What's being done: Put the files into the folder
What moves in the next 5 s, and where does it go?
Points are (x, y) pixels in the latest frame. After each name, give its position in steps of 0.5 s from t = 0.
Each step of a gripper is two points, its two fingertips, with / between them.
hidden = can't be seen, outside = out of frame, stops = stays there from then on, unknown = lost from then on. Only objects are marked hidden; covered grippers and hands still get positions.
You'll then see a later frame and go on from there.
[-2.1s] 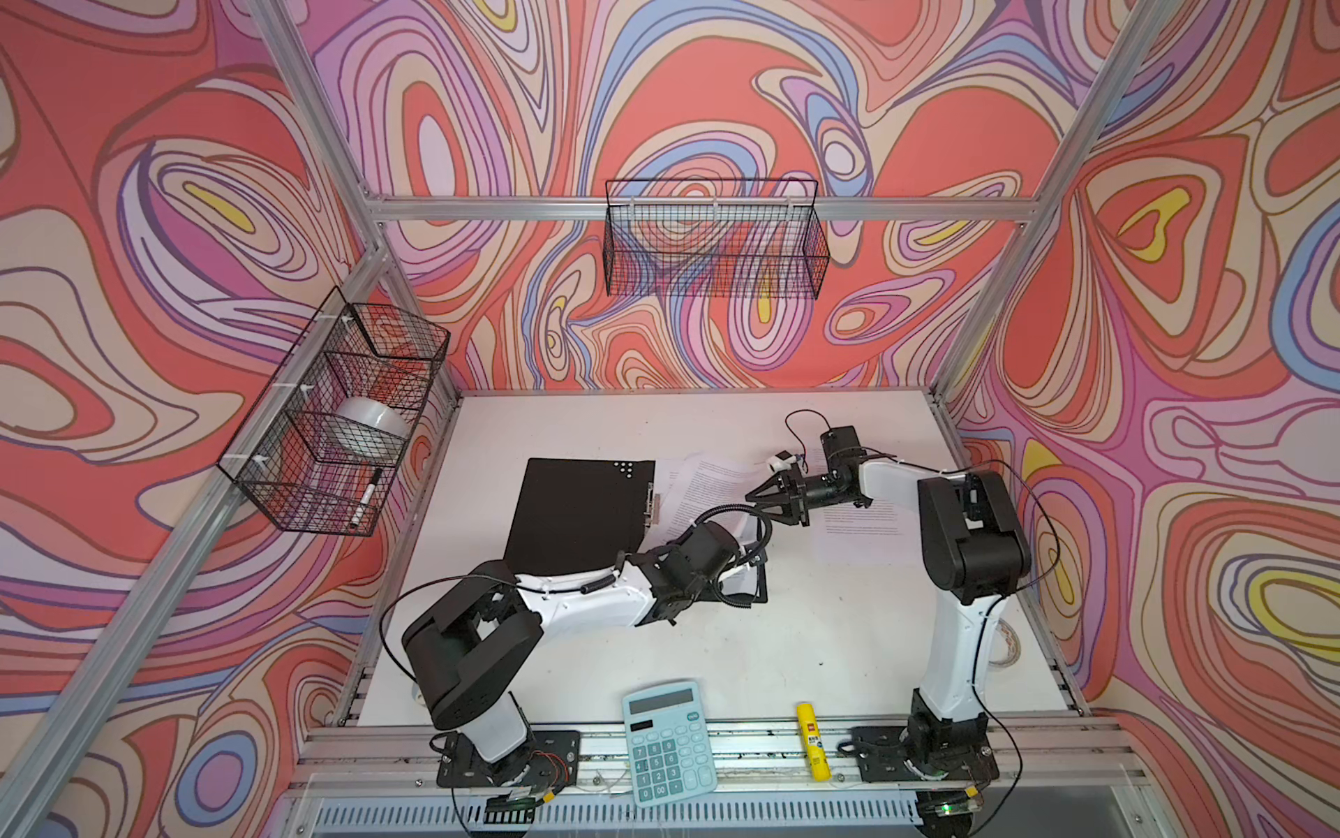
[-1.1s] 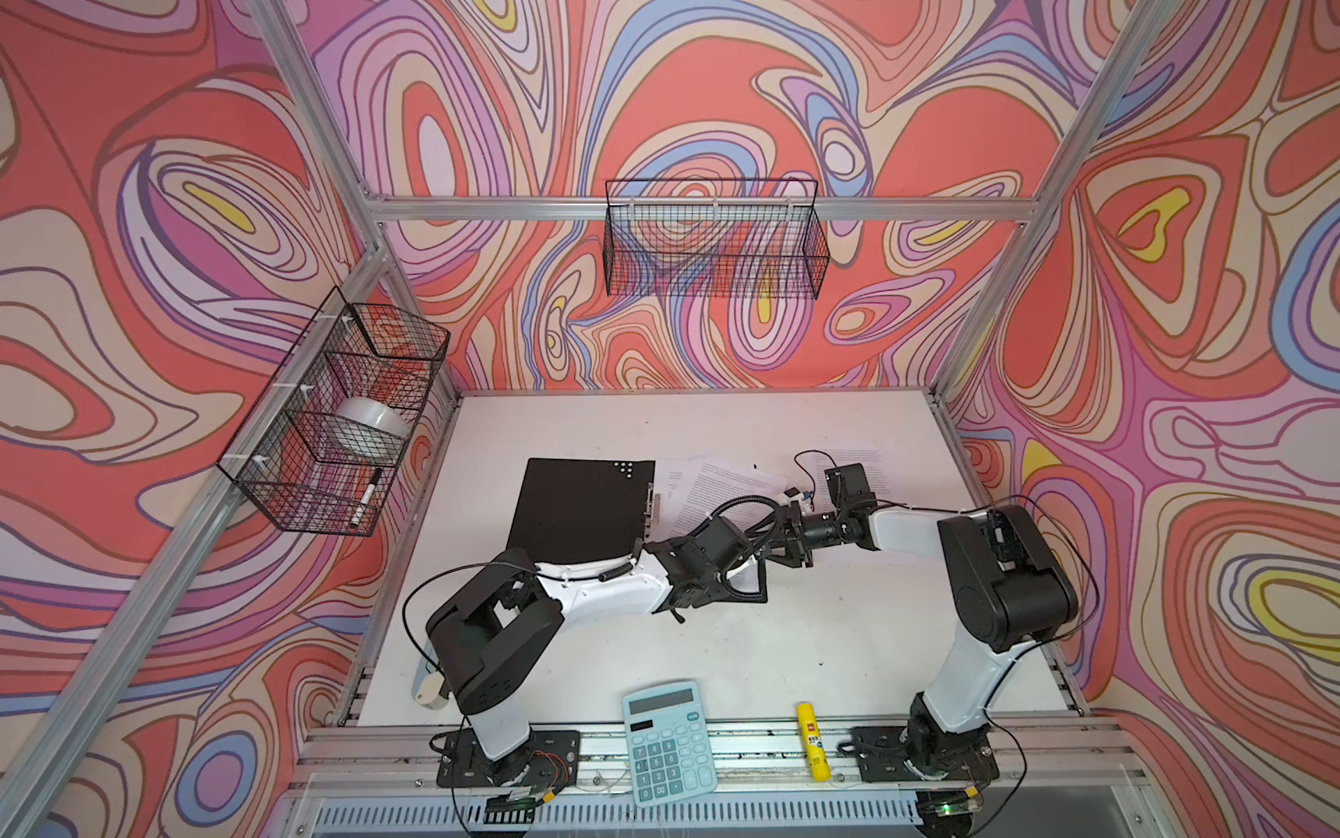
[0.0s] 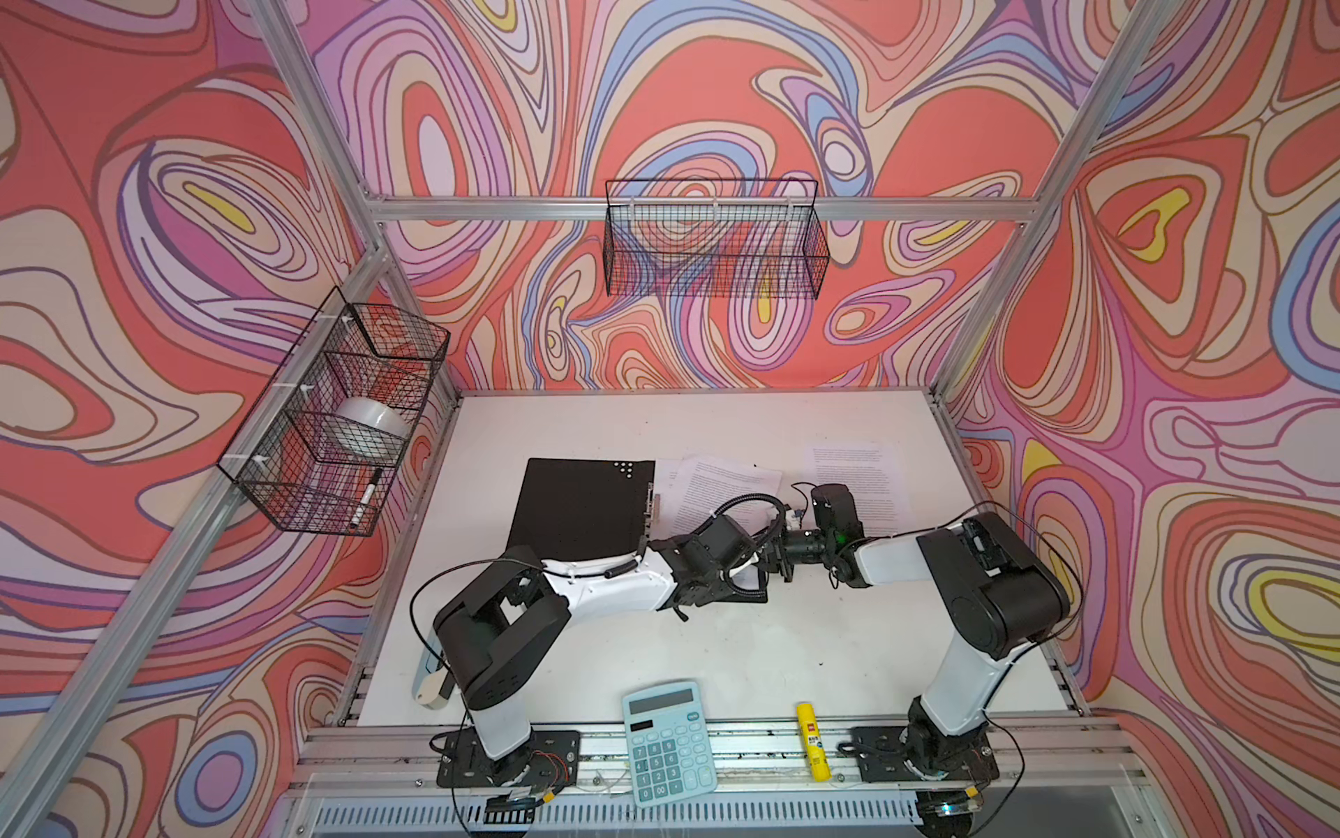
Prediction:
robot's left gripper: (713, 562)/(713, 563) (712, 561)/(713, 565) (710, 566)/(711, 567) (708, 569)/(708, 570) (707, 571)/(707, 572) (689, 547)/(702, 576) (630, 493)/(656, 511) (615, 487)/(643, 499) stops
robot's right gripper: (731, 548)/(732, 552) (731, 549)/(734, 560) (735, 544)/(739, 561) (732, 544)/(735, 556) (732, 560)/(732, 561) (730, 563)/(731, 563) (735, 557)/(735, 558) (745, 558)/(746, 558) (752, 565)/(753, 565) (752, 563)/(753, 563) (755, 563)/(773, 566)

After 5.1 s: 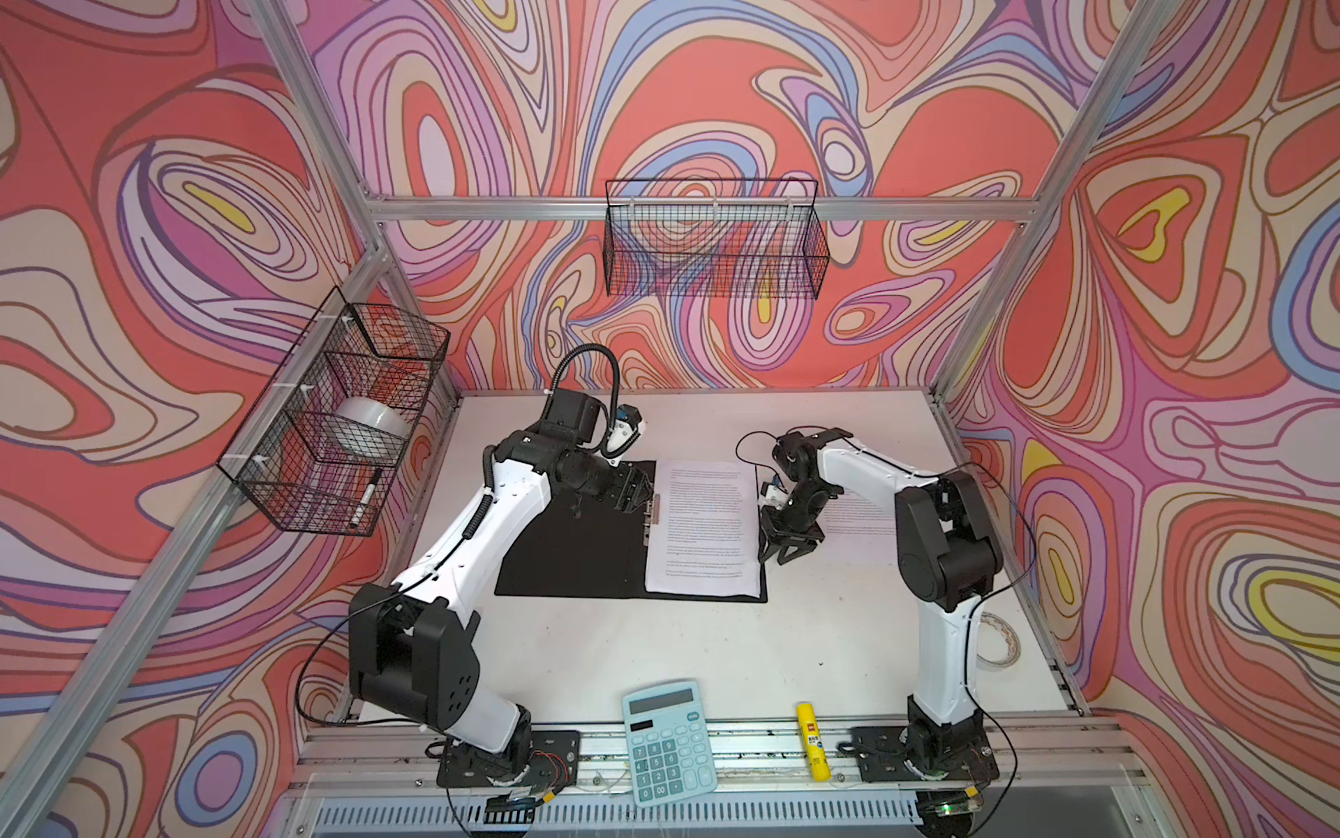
printed paper sheet: (861, 501) (861, 501) (861, 501) (861, 501) (858, 502) (848, 505) (847, 507) (850, 513) (848, 509) (844, 503) (827, 501)
robot's left gripper: (620, 481)/(650, 494) (710, 454)/(737, 469) (767, 503)/(794, 512) (784, 520)/(812, 528) (783, 525)/(811, 532) (782, 525)/(811, 533) (786, 525)/(814, 532) (788, 526)/(817, 534) (794, 531)/(823, 537) (798, 543)/(819, 543) (800, 534)/(810, 534)
robot's right gripper: (761, 560)/(780, 563) (865, 492)/(884, 502) (908, 504)/(927, 517) (914, 516)/(932, 530) (899, 514)/(914, 528) (880, 524)/(893, 538) (876, 526)/(888, 540) (873, 545)/(884, 560) (865, 542)/(875, 557) stops

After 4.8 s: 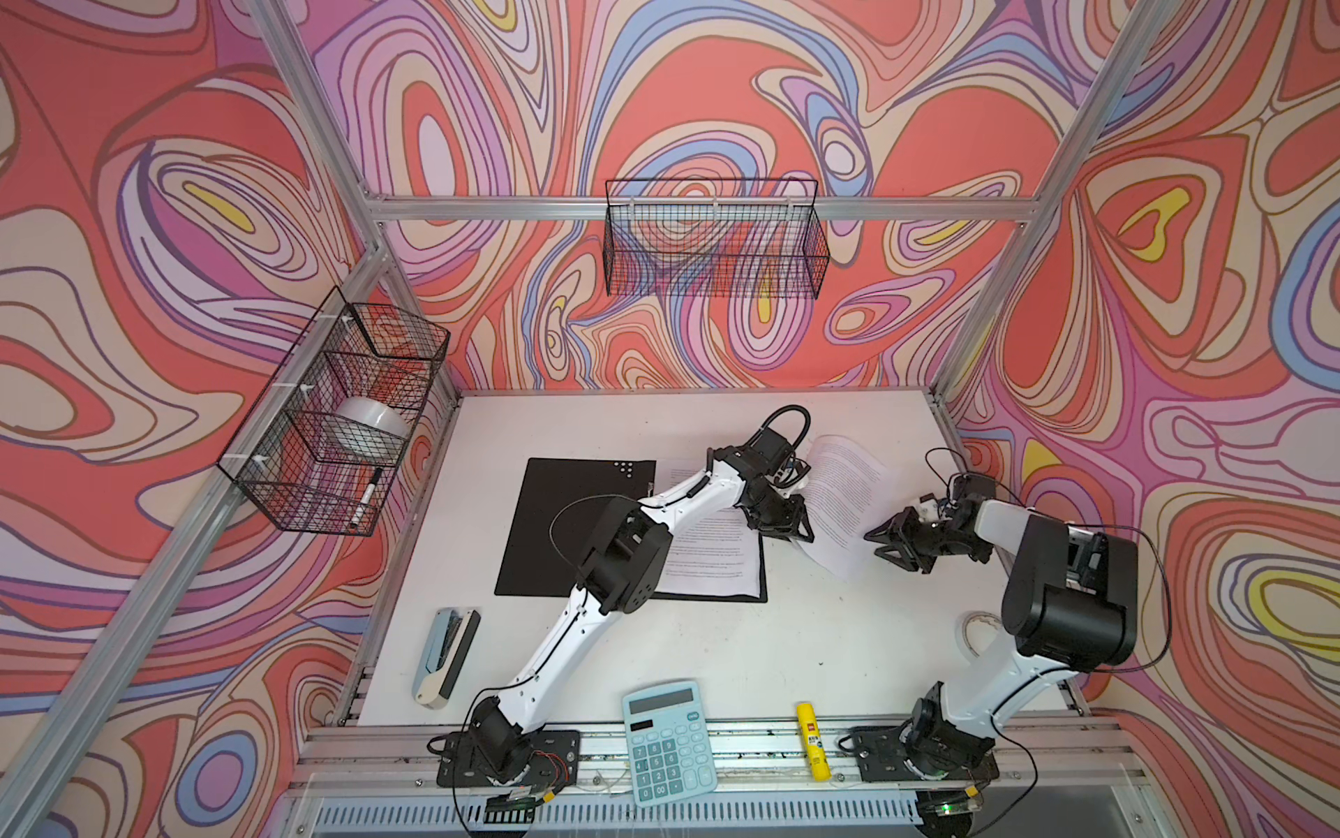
printed paper sheet: (842, 501) (804, 501) (767, 502) (733, 508) (726, 525) (741, 527) (739, 528) (726, 528) (712, 528) stops
robot's left gripper: (799, 540)/(813, 540) (793, 527)/(800, 527) (755, 528)/(759, 529) (699, 540)/(705, 540) (652, 551)/(703, 551) (633, 506)/(685, 505) (600, 504)/(648, 490) (600, 524)/(645, 504) (608, 524)/(650, 503) (609, 527)/(651, 503) (613, 535)/(653, 510)
robot's right gripper: (865, 537)/(875, 552) (866, 527)/(875, 542) (868, 517)/(877, 532) (862, 511)/(871, 526) (831, 504)/(842, 517) (814, 512)/(826, 525) (786, 499)/(799, 510) (760, 501)/(773, 510) (747, 489)/(759, 499) (757, 505)/(771, 515) (755, 526)/(768, 536)

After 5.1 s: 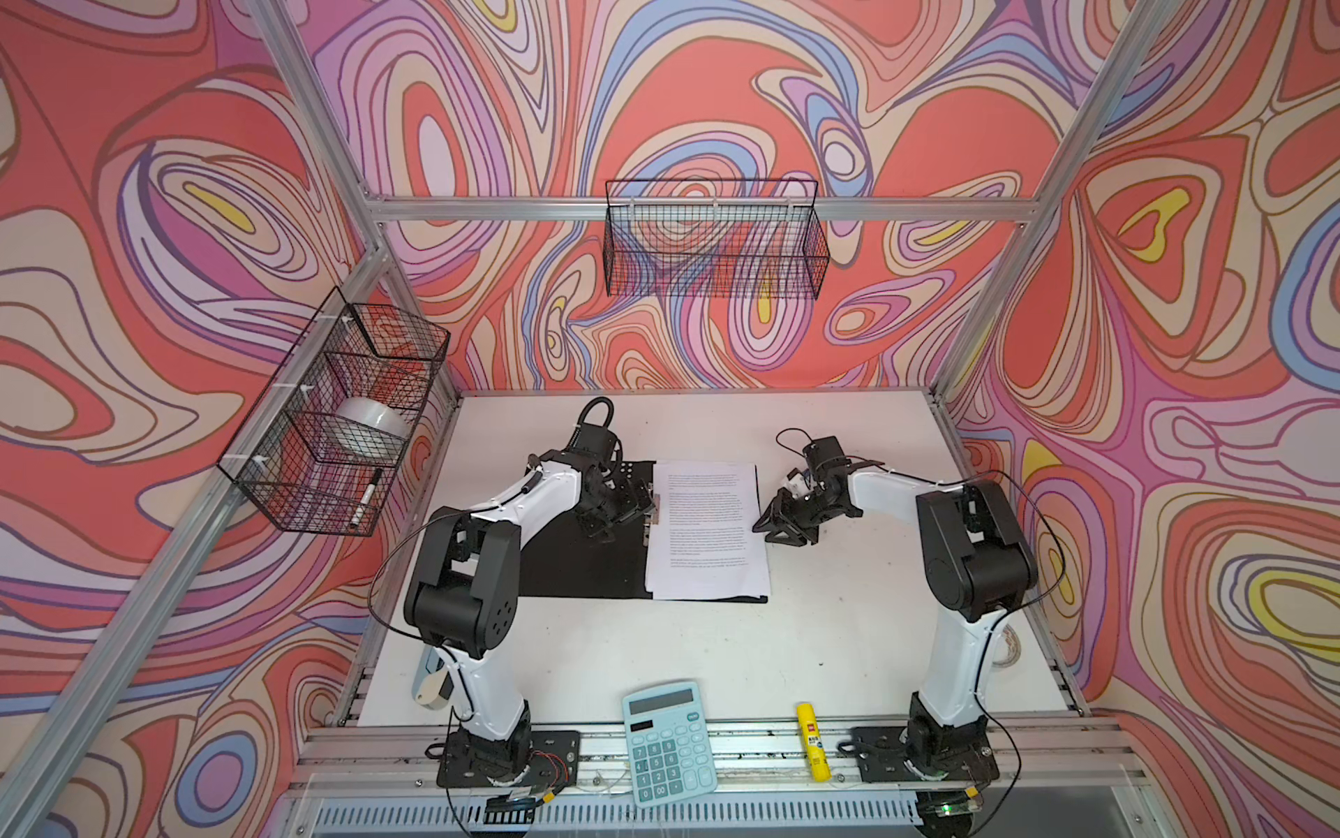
printed paper sheet: (710, 528) (706, 526) (706, 526) (709, 526) (713, 526) (726, 527) (734, 528) stops
black folder: (636, 528) (636, 528) (636, 528) (641, 528) (646, 528) (657, 530) stops
robot's left gripper: (614, 537)/(653, 511) (617, 539)/(654, 512) (617, 541)/(654, 515) (630, 546)/(666, 521) (647, 533)/(681, 510) (672, 537)/(708, 515) (627, 503)/(668, 486) (623, 506)/(663, 490) (625, 522)/(663, 505) stops
robot's right gripper: (753, 529)/(765, 539) (750, 533)/(757, 539) (752, 527)/(766, 536) (768, 514)/(784, 523) (776, 512)/(792, 522) (790, 510)/(806, 520) (781, 471)/(797, 475) (740, 448)/(755, 448) (725, 452)/(739, 451) stops

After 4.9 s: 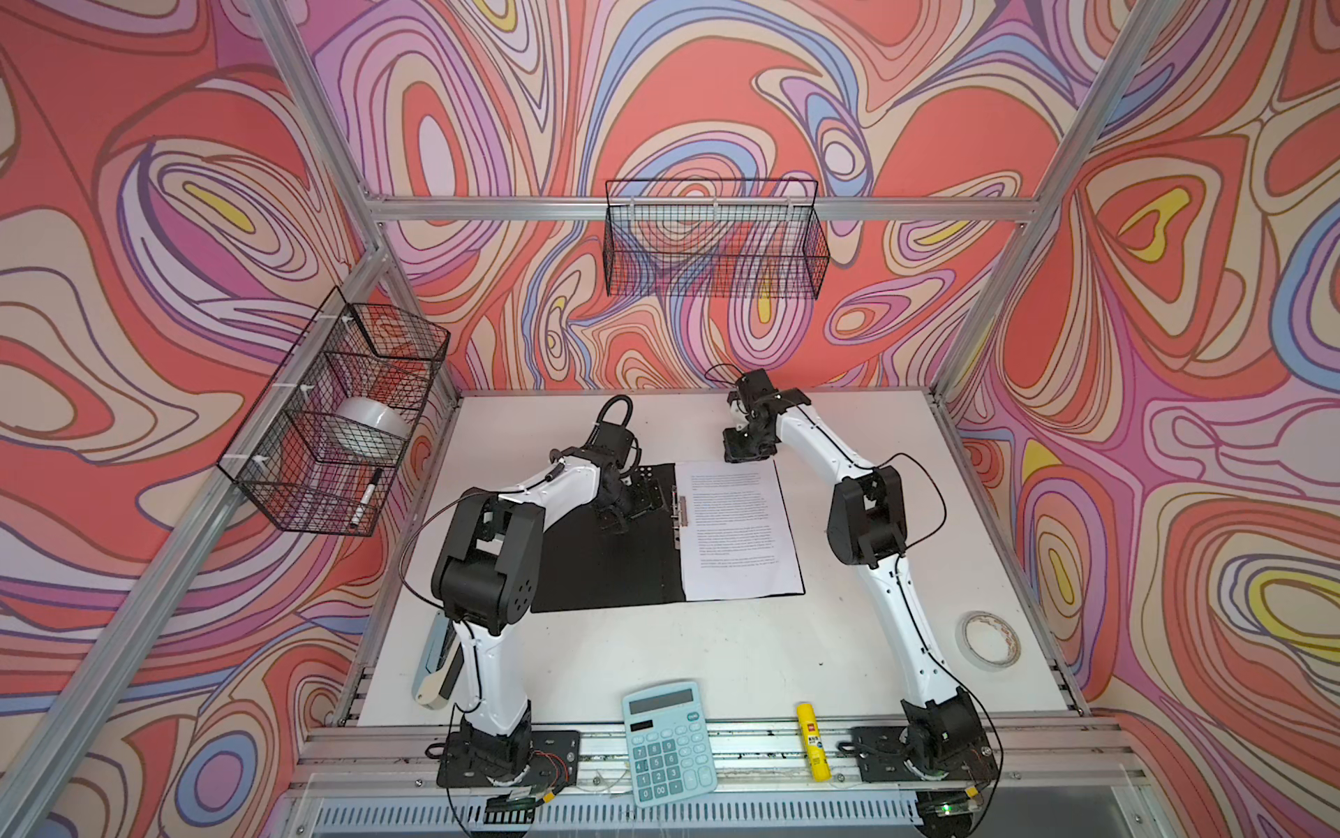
robot's left gripper: (627, 528)/(665, 510) (628, 528)/(665, 509) (651, 472)/(686, 460) (660, 483)/(692, 470) (667, 491)/(698, 478) (679, 490)/(708, 474) (684, 500)/(710, 481) (679, 476)/(710, 464) (588, 482)/(636, 485) (565, 504)/(614, 509) (567, 514)/(612, 520)
robot's right gripper: (726, 459)/(740, 458) (726, 459)/(740, 458) (739, 423)/(755, 423) (772, 509)/(788, 513) (765, 517)/(780, 521) (761, 513)/(775, 517) (759, 508)/(773, 513) (759, 494)/(774, 499) (733, 491)/(750, 491) (699, 485)/(717, 482) (679, 484)/(694, 481)

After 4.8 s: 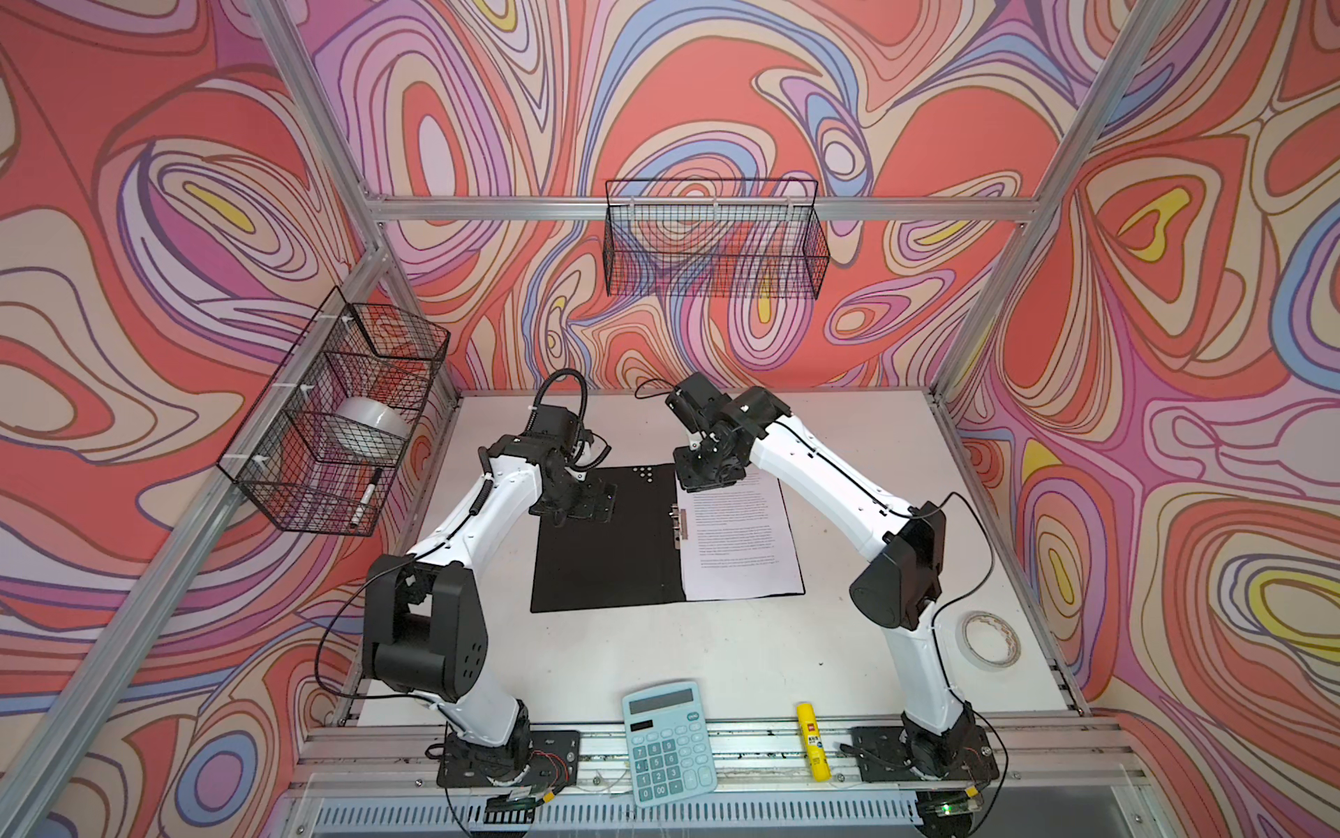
robot's left gripper: (563, 508)/(612, 514) (565, 522)/(607, 534) (567, 539)/(606, 553) (545, 526)/(587, 533) (541, 514)/(586, 515) (540, 522)/(583, 519) (543, 527)/(584, 523) (547, 542)/(587, 534) (562, 509)/(600, 512) (578, 520)/(607, 526) (580, 526)/(607, 533)
robot's right gripper: (686, 484)/(704, 481) (673, 495)/(685, 491) (666, 504)/(675, 500) (665, 504)/(674, 500) (668, 474)/(680, 471) (667, 480)/(678, 477) (668, 488)/(679, 485) (670, 495)/(681, 492) (677, 502)/(686, 499) (673, 506)/(681, 503) (676, 515)/(684, 511)

